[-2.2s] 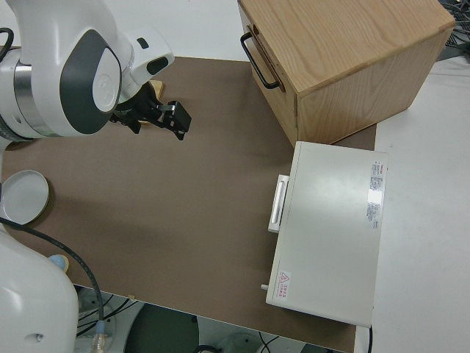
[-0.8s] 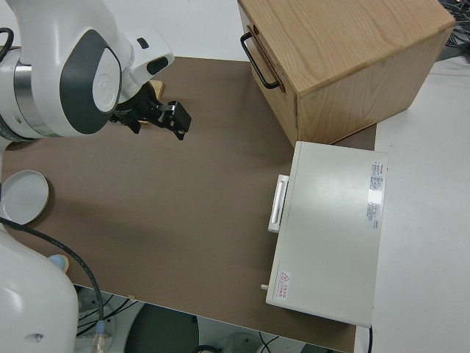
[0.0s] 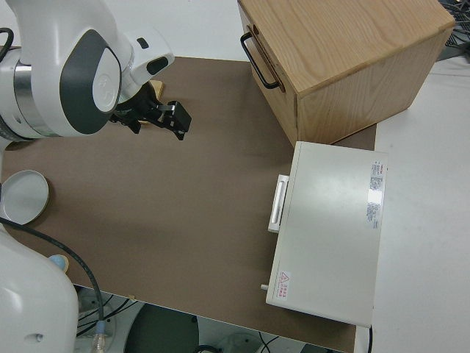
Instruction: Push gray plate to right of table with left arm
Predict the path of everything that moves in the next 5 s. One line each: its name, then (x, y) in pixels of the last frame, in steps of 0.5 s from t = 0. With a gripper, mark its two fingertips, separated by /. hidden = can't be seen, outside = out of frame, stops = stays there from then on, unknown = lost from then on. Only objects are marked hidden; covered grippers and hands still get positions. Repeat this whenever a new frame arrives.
gray plate: (23, 197) (23, 197) (23, 197) (23, 197) (23, 197) (23, 197) (23, 197) (23, 197) (24, 197) (25, 198) (35, 199)
left gripper: outside outside outside outside outside outside (3, 198)/(1, 202) (4, 199)/(3, 203) (4, 199)/(3, 203) (4, 199)/(3, 203) (14, 201)/(13, 205)

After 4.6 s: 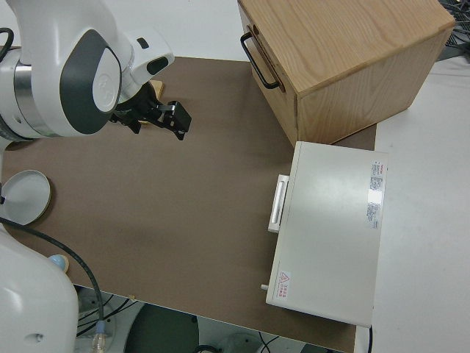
gray plate: (25, 198) (38, 199) (51, 200) (68, 204) (83, 208) (96, 213) (110, 215) (126, 213) (142, 212) (147, 211) (148, 210)
left gripper: (4, 199)/(3, 203) (17, 202)/(15, 205) (29, 205)/(28, 208) (46, 211)/(45, 215) (61, 217)/(60, 220) (74, 222)/(72, 226) (88, 225)/(86, 228) (103, 225)/(102, 229) (119, 226)/(117, 229) (129, 224)/(119, 232) (132, 222)/(113, 235)

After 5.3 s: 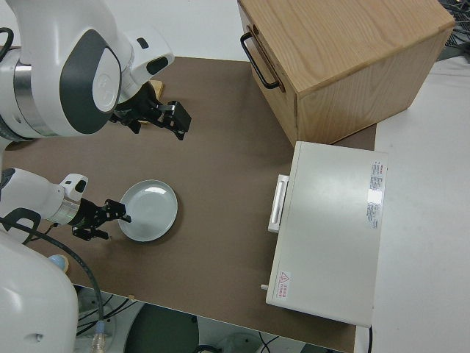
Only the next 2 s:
left gripper: (131, 220)/(108, 237) (90, 194)/(66, 206) (49, 169)/(23, 175) outside outside

